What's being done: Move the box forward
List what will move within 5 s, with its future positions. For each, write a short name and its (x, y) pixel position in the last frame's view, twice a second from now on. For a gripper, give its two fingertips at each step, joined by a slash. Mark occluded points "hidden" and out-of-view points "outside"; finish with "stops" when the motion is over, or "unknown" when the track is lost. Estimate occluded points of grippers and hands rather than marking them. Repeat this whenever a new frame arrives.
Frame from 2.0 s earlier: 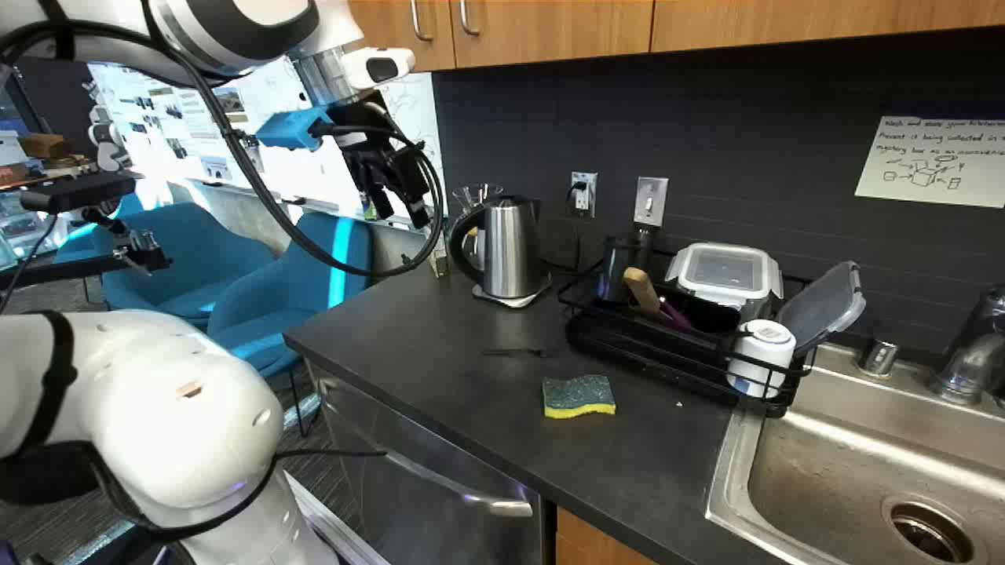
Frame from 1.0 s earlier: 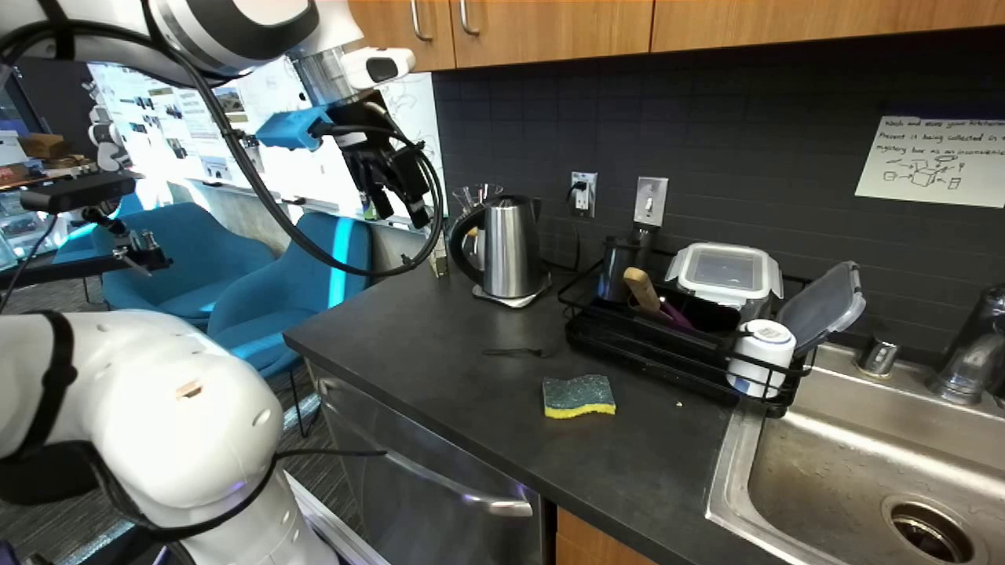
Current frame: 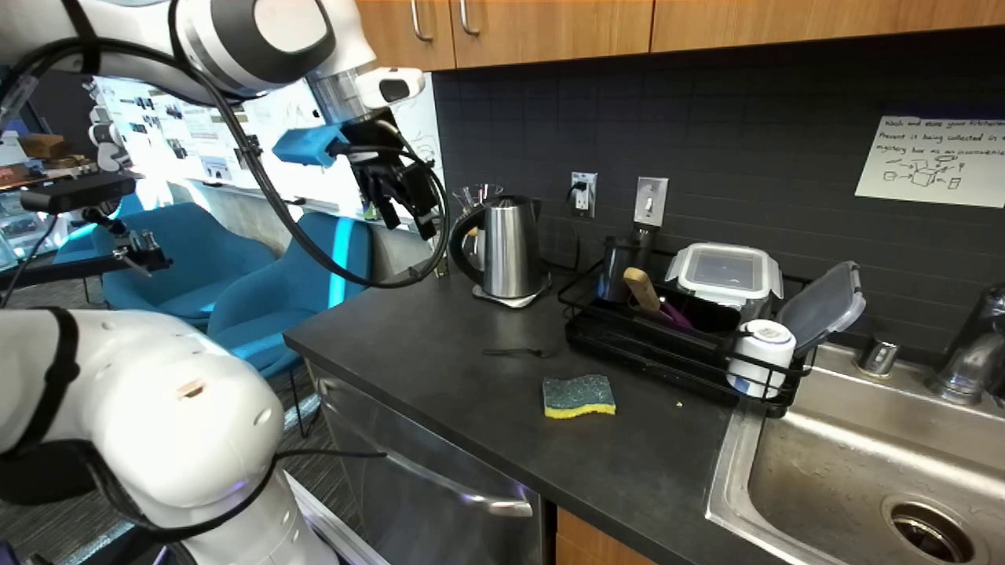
gripper: (429, 236)/(397, 228) (443, 256)/(408, 248) (441, 242)/(404, 239) (446, 221)/(408, 223) (435, 221)/(398, 226) (425, 218)/(389, 226) (437, 211)/(402, 221) (441, 210)/(408, 221) stops

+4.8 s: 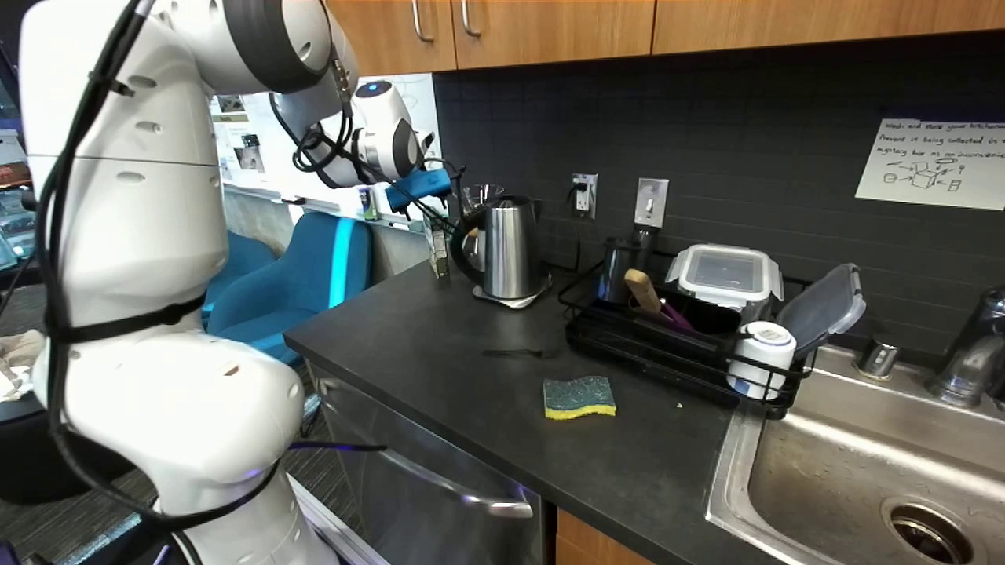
cardboard food box: (437, 243) (437, 243) (437, 243) (437, 243) (437, 243) (438, 243) (438, 243) (436, 242) (432, 240) (423, 239) (411, 241)
gripper: (443, 207)/(411, 218) (442, 210)/(411, 222) (446, 212)/(416, 224) (450, 214)/(419, 226) (448, 217)/(420, 228) (439, 222)/(427, 227) (439, 222)/(427, 227) (437, 222)/(425, 226) (433, 218)/(421, 223) (424, 215)/(411, 220) (413, 215)/(400, 220)

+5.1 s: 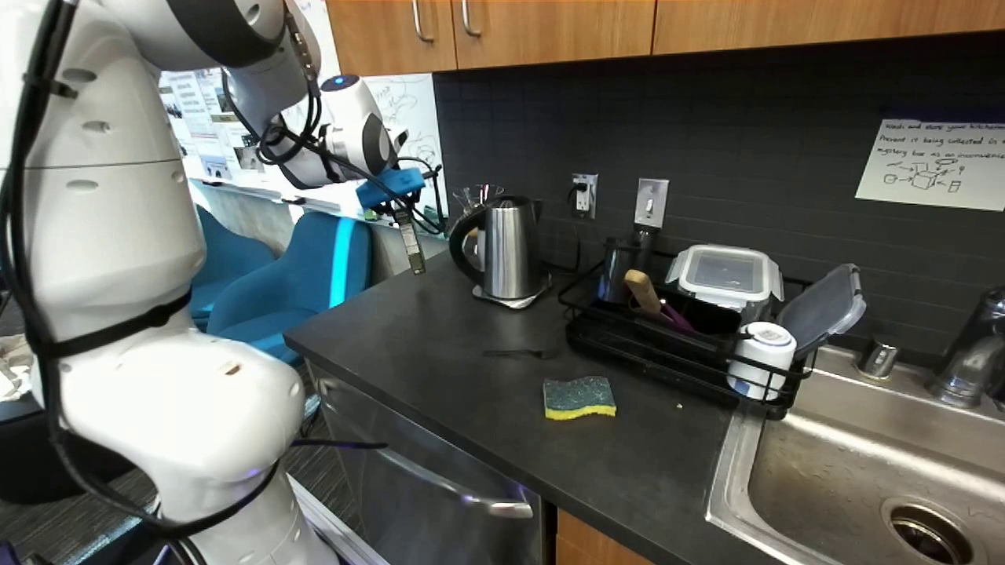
cardboard food box: (410, 242) (408, 249) (405, 256) (405, 267) (405, 277) (406, 288) (416, 293) (424, 298) (429, 302) (435, 306) (439, 314)
gripper: (411, 215)/(398, 220) (405, 219)/(391, 224) (408, 228)/(393, 234) (411, 237)/(395, 242) (404, 249)/(387, 254) (407, 254)/(389, 260) (414, 258)/(397, 265) (419, 260)/(404, 267) (428, 260)/(415, 266) (430, 265)/(418, 271) (427, 276)/(416, 282)

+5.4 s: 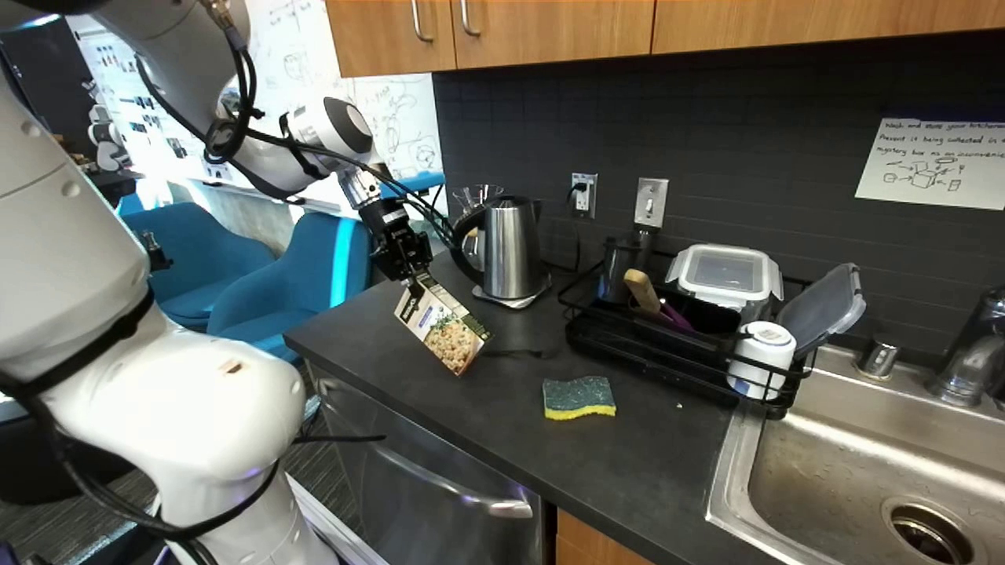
cardboard food box: (441, 323) (443, 330) (444, 333) (446, 339) (445, 345) (444, 351) (445, 356) stops
gripper: (431, 288)/(420, 295) (430, 295)/(420, 302) (430, 298)/(420, 305) (429, 304)/(418, 312) (426, 313)/(414, 322) (426, 322)/(414, 330) (424, 326)/(411, 334) (427, 331)/(415, 339) (429, 329)/(411, 341) (429, 309)/(401, 329) (415, 278)/(383, 299)

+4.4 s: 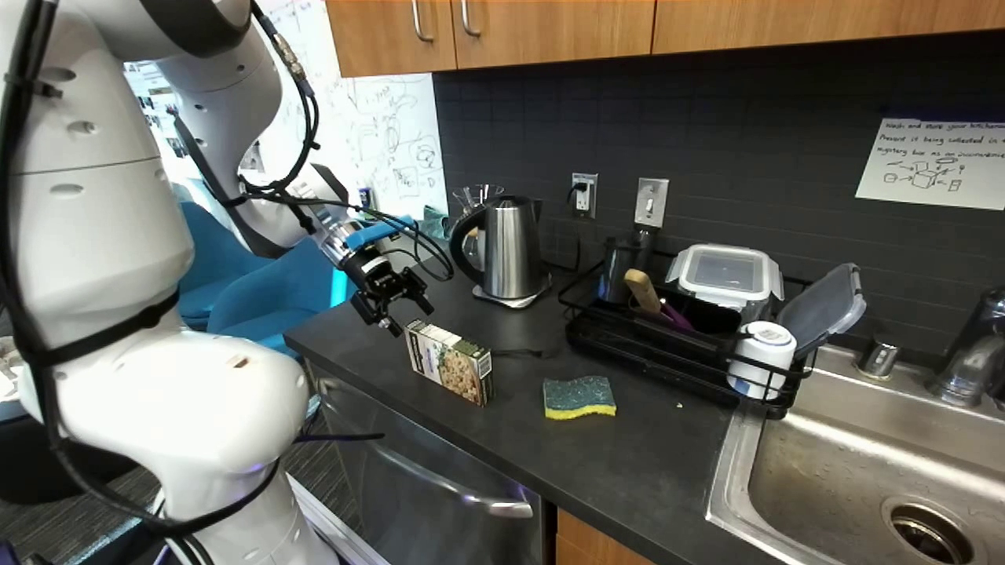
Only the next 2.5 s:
gripper: (430, 313)/(402, 333) (418, 285)/(387, 305) (409, 252)/(371, 273) (426, 242)/(381, 260) (451, 245)/(403, 259) (453, 248)/(410, 256)

